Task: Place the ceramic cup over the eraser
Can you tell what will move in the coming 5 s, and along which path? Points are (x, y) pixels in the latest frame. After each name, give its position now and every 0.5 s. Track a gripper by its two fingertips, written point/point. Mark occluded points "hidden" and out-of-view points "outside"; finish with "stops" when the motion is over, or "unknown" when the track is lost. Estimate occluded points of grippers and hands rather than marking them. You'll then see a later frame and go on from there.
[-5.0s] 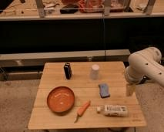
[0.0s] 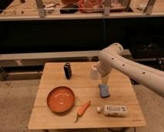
robot's right gripper: (103, 84)/(94, 70) (101, 84)/(93, 69) (100, 83)/(92, 69) (100, 83)/(92, 69) (100, 83)/(92, 69) (101, 83)/(92, 69) (101, 83)/(92, 69) (101, 83)/(92, 70) (100, 83)/(92, 70) (100, 82)/(91, 70) (102, 77)/(93, 65)

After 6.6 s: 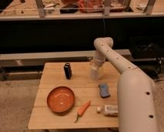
robot's right gripper: (99, 77)/(90, 67) (97, 76)/(92, 71) (95, 74)/(94, 73) stops

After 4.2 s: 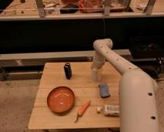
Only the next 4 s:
translucent white cup: (96, 75) (94, 74) (91, 74) (89, 73) (86, 73) (84, 72) (82, 72) (79, 71) (78, 71)
robot's right gripper: (95, 74)/(94, 73) (95, 74)/(94, 73) (95, 74)/(94, 73) (95, 72)/(95, 72) (94, 70)/(93, 70) (90, 70)/(89, 70) (84, 71)/(84, 70) (77, 70)/(77, 70) (78, 68)/(77, 68)

